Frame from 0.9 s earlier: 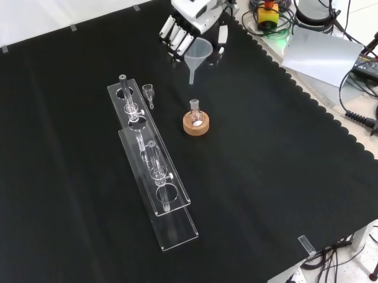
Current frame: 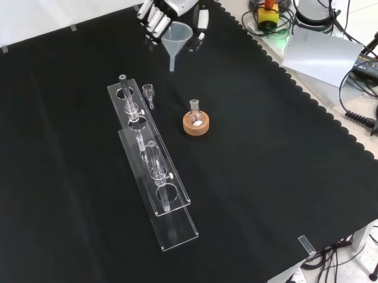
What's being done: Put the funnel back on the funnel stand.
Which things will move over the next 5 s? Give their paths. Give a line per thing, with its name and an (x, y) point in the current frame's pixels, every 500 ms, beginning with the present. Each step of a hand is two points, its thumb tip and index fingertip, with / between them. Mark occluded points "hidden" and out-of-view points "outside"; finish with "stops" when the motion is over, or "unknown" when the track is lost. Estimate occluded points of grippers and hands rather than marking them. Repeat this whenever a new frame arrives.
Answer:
translucent plastic funnel: (175, 40) (154, 36) (138, 40) (123, 46) (120, 53) (119, 60) (119, 64) (120, 67) (119, 73) (120, 78) (120, 84)
white five-fingered robot hand: (190, 49)/(155, 44) (170, 47)/(133, 40) (155, 51)/(115, 44) (139, 57)/(99, 52) (136, 64)/(96, 60) (136, 71)/(96, 68) (136, 75)/(97, 73) (137, 78)/(98, 77) (136, 83)/(96, 84) (141, 81)/(97, 81) (146, 78)/(98, 78)

